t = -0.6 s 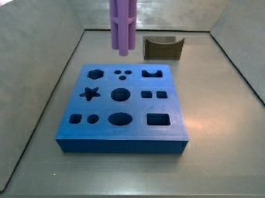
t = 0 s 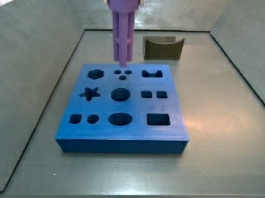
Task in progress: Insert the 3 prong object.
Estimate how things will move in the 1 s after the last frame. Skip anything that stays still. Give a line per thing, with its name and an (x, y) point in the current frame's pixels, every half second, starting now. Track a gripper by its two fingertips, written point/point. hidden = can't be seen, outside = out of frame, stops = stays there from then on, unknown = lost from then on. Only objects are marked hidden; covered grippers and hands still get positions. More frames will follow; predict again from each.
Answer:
purple three-prong object: (123, 26) (123, 34) (124, 45)
robot gripper: (107, 7)/(140, 8) (108, 23)/(138, 24) (111, 39)/(138, 40)

